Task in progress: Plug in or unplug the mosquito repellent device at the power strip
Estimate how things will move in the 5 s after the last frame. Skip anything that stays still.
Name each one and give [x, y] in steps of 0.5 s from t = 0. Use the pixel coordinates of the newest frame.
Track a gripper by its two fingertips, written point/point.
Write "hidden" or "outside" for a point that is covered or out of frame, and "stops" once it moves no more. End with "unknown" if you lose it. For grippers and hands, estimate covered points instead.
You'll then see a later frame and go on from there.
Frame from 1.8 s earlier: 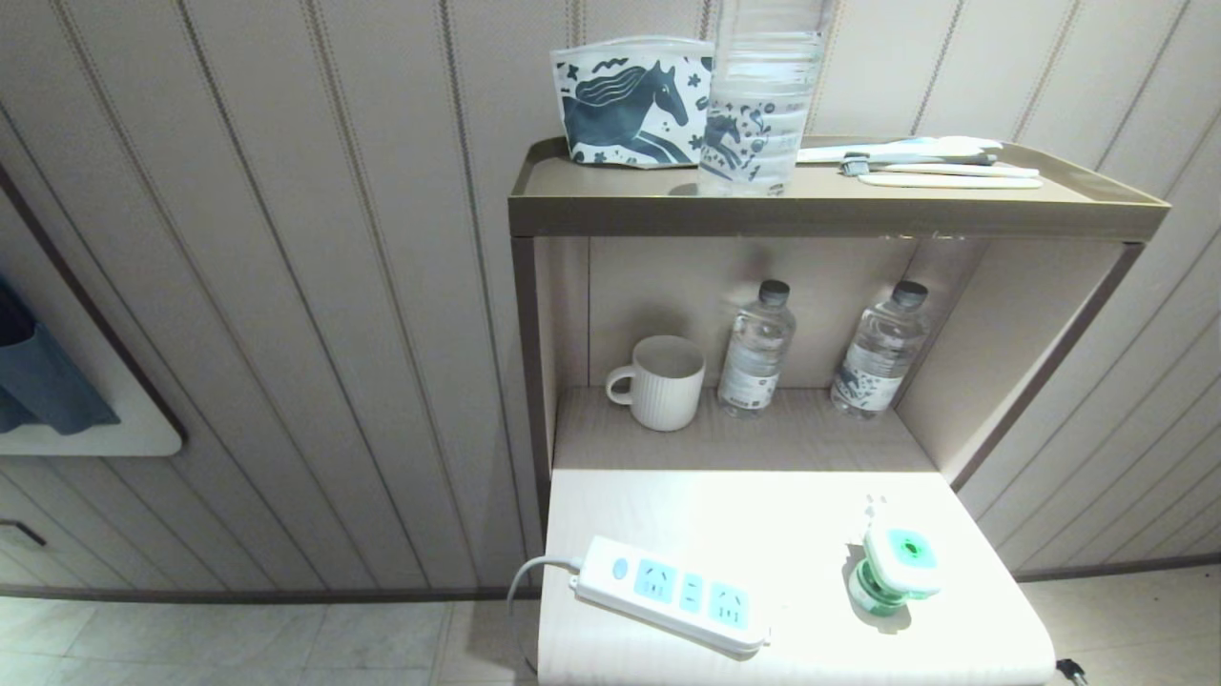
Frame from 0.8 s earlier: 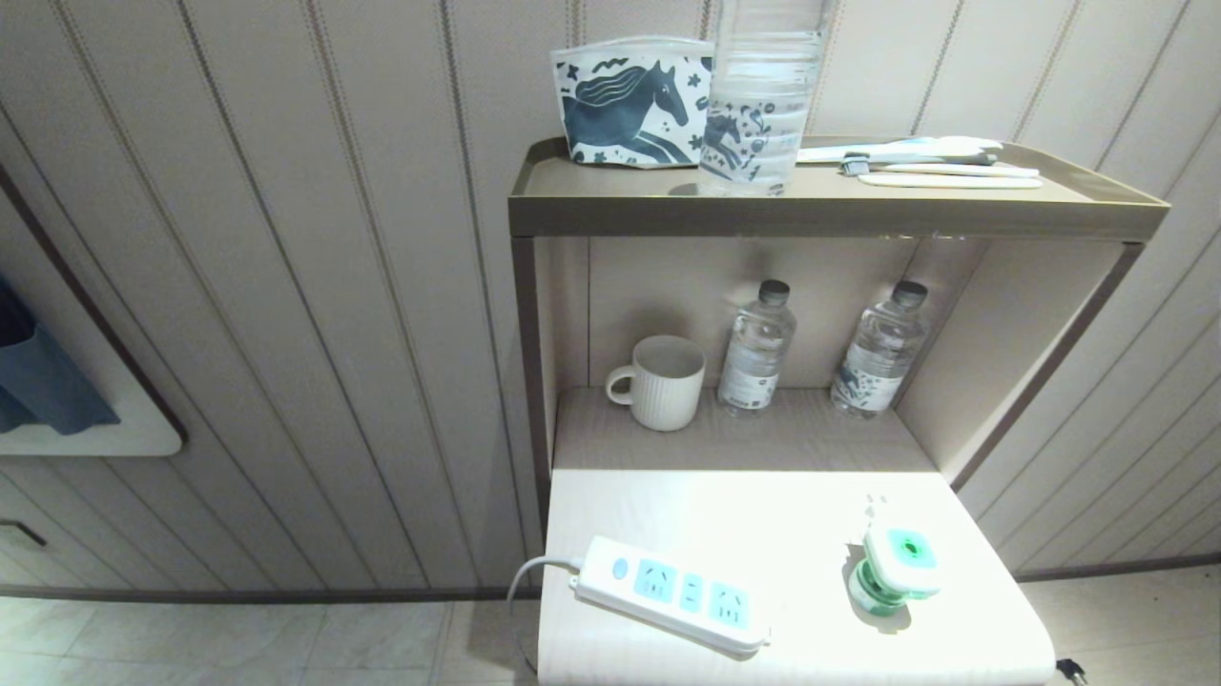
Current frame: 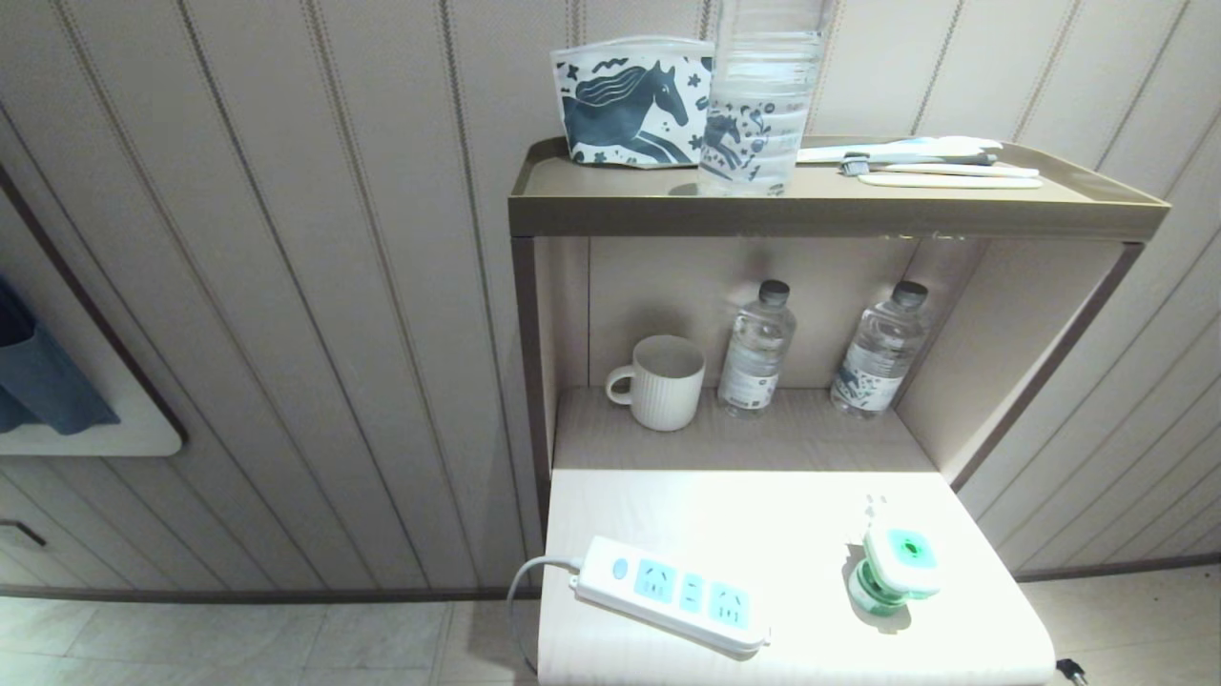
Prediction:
green and white mosquito repellent device: [893, 568] [925, 530] [970, 475] [1017, 419] stops
white and blue power strip: [670, 595] [679, 564] [691, 516] [707, 466] stops
robot's right gripper: outside outside outside outside outside outside outside [1164, 475]/[1190, 471] [1053, 427]/[1147, 417] [998, 426]/[1123, 412] [944, 442]/[1076, 426]

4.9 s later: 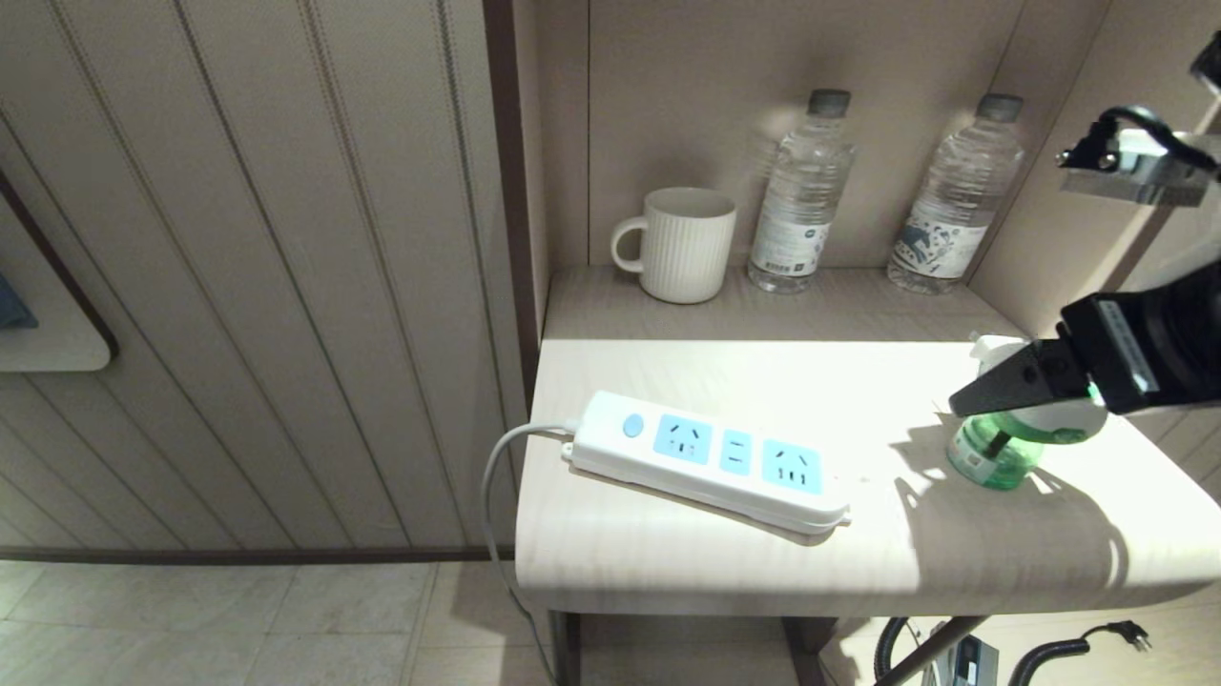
green and white mosquito repellent device: [1025, 414] [1025, 414] [1025, 414] [1025, 414] [1025, 414] [1025, 414] [1025, 414] [1025, 414] [1025, 414] [1017, 408] [1050, 379]
robot's right gripper: [950, 437]/[1081, 421] [937, 442]/[1081, 417] [969, 471]/[1120, 443] [919, 447]/[1059, 431] [924, 436]/[1067, 425] [908, 415]/[1048, 407] [910, 409]/[1052, 401] [902, 400]/[1043, 393] [904, 387]/[1045, 382] [905, 387]/[1030, 383] [924, 381]/[1000, 380]

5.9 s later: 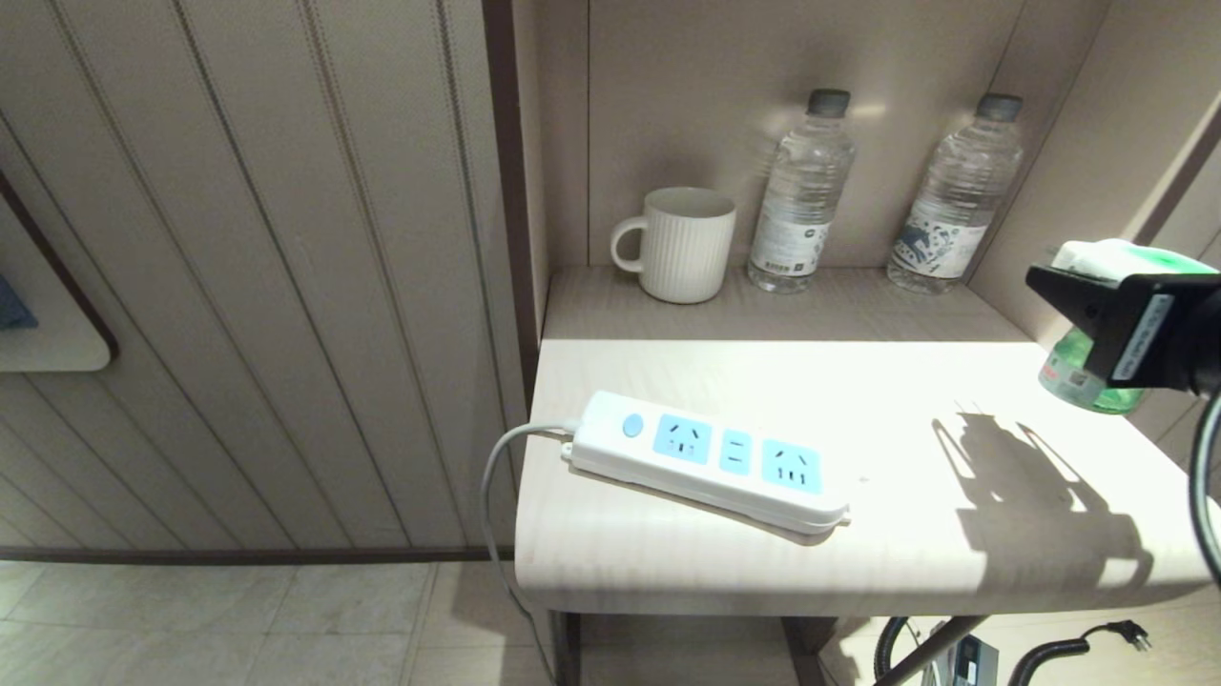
green and white mosquito repellent device: [1116, 322] [1183, 298] [1160, 333] [1132, 358] [1105, 382] [1101, 383] [1119, 377] [1123, 402] [1116, 408] [1110, 412] [1082, 450]
white and blue power strip: [708, 463] [708, 463] [708, 463] [708, 463] [708, 463] [708, 463] [708, 463] [708, 463] [708, 463] [707, 466] [696, 505]
robot's right gripper: [1004, 301]/[1092, 297] [1071, 279]/[1166, 278] [1023, 348]/[1104, 343] [960, 403]/[1037, 401] [969, 398]/[1045, 396] [965, 400]/[1039, 394] [979, 390]/[1053, 386] [983, 416]/[1057, 407] [976, 420]/[1049, 411] stops

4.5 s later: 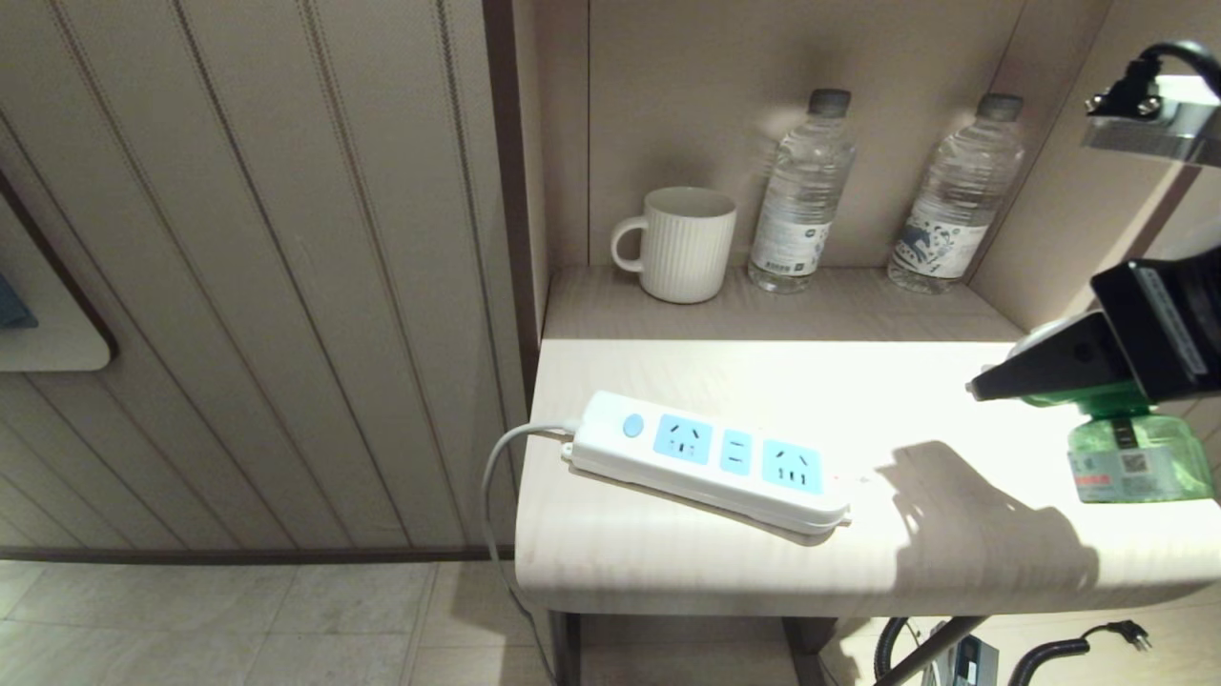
green and white mosquito repellent device: [1112, 410] [1084, 448] [1055, 486] [1017, 524] [941, 562] [865, 590] [789, 610] [766, 621] [762, 629] stops
white and blue power strip: [708, 463] [697, 503] [686, 542] [676, 578] [670, 599] stops
robot's right gripper: [974, 423]/[1047, 413] [975, 428]/[1049, 417] [973, 451]/[1046, 438] [900, 532]/[972, 509] [834, 557]/[903, 530] [773, 608]/[838, 578] [709, 630]/[777, 617] [721, 635]/[788, 621] [714, 653]/[778, 639] [713, 659]/[777, 645] [705, 660]/[767, 647]

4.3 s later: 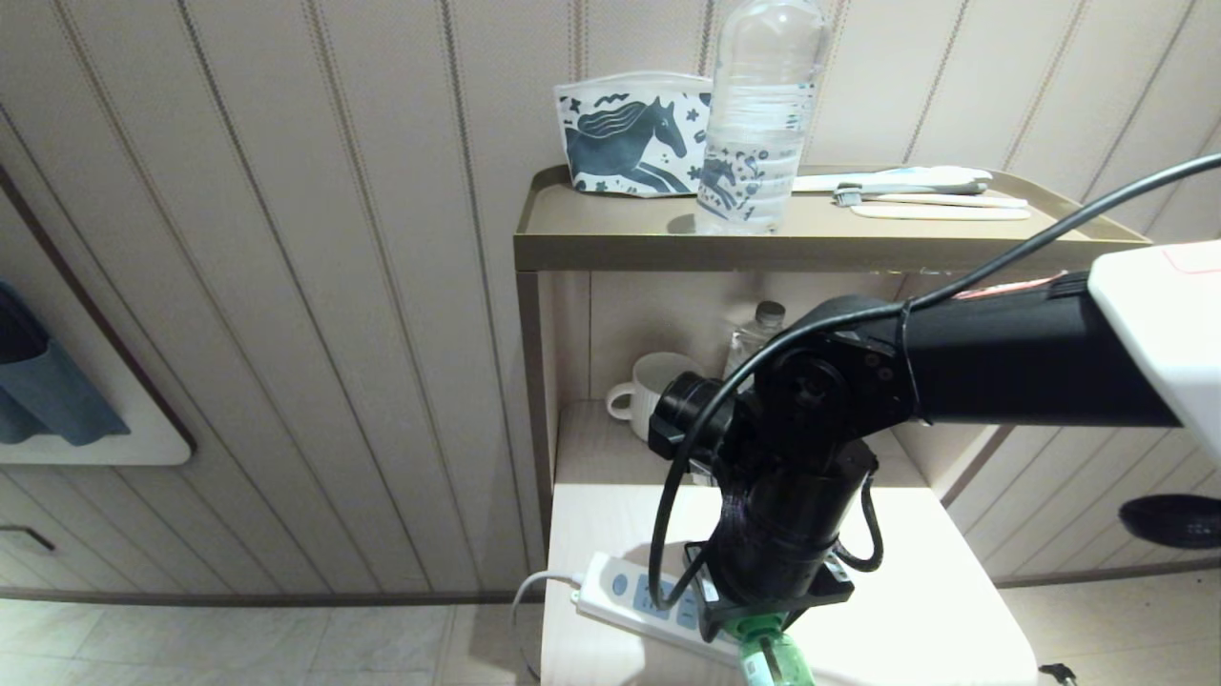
green and white mosquito repellent device: [759, 635] [755, 633] [751, 632] [749, 631] [753, 632] [752, 628] [752, 627] [751, 622] [746, 607] [743, 600] [740, 594]
robot's right gripper: [717, 660]/[781, 646] [707, 660]/[769, 646] [703, 658]/[765, 645] [707, 656]/[769, 644] [712, 656]/[774, 643] [708, 651]/[769, 639] [707, 644]/[767, 634] [709, 640]/[769, 629] [709, 635]/[767, 624] [705, 631]/[762, 620] [701, 612]/[758, 601]

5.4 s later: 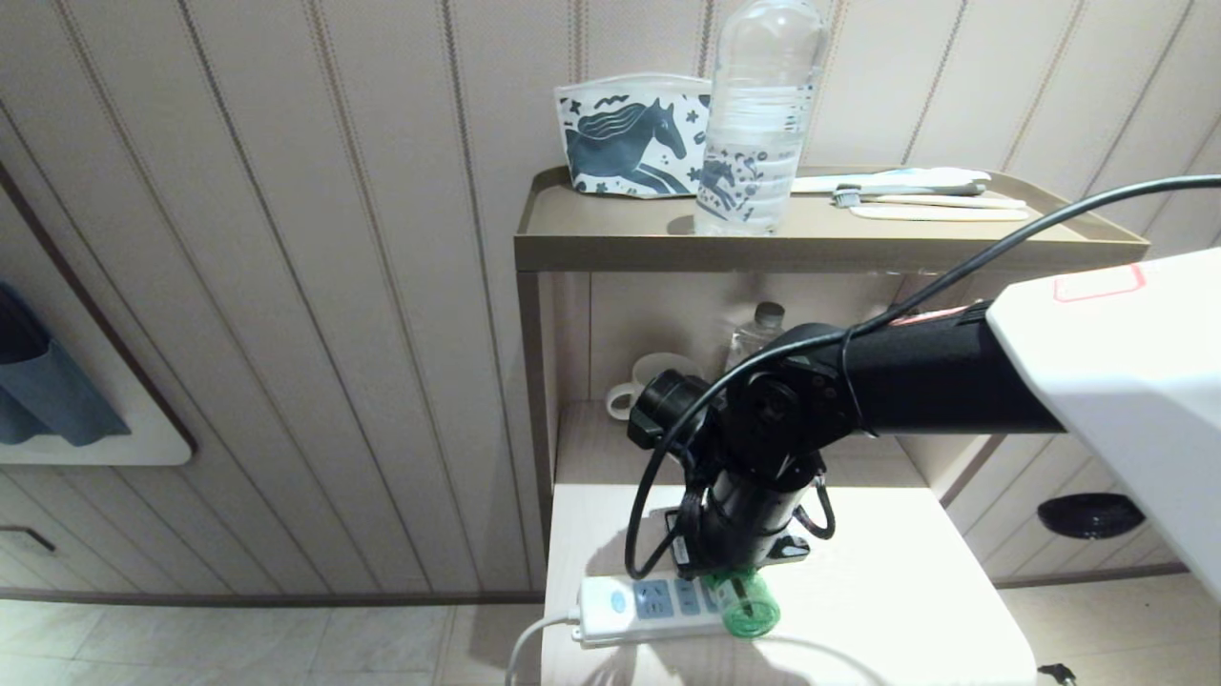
robot's right gripper: [699, 592]/[755, 581] [700, 587]/[756, 577] [700, 595]/[755, 585] [704, 608]/[759, 599] [700, 608]/[755, 603] [703, 609]/[758, 605] [692, 599]/[768, 593] [684, 580]/[777, 574] [682, 560]/[787, 550] [753, 522]/[834, 509] [1013, 516]/[1018, 516]

